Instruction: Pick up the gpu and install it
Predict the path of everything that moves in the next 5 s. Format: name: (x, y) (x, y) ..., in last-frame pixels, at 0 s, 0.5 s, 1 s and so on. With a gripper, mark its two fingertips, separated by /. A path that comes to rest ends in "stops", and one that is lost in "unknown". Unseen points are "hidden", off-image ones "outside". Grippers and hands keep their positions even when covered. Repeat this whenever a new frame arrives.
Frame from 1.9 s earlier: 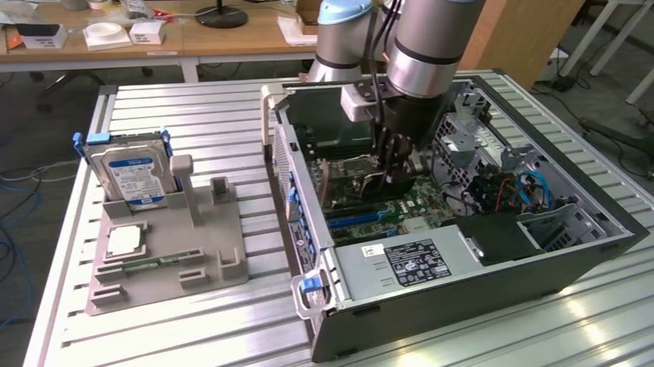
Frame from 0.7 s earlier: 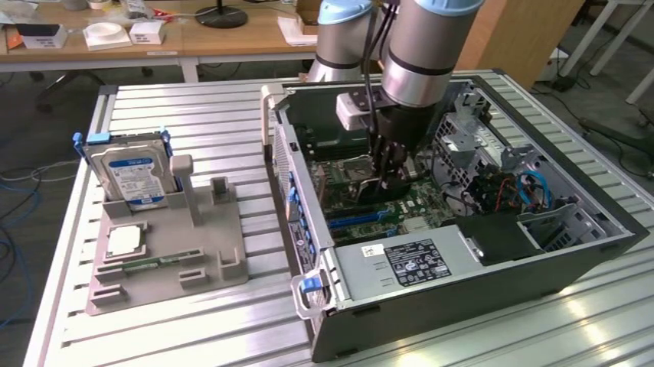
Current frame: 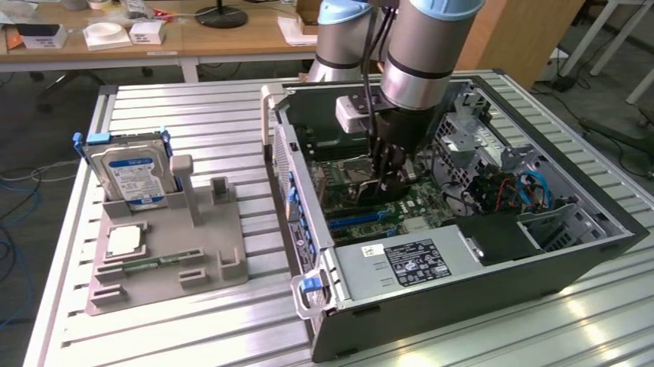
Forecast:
black graphics card: (369, 191) (368, 193) (366, 194) (366, 195) (365, 196) (364, 197) (363, 198) (362, 200) stops
gripper: (376, 189)/(380, 197) (375, 192)/(379, 199) (374, 193)/(378, 201) (374, 193)/(378, 201) (373, 194)/(377, 201) (372, 195)/(376, 202) (371, 195)/(375, 203) (371, 197)/(375, 204) (369, 198)/(373, 206) stops

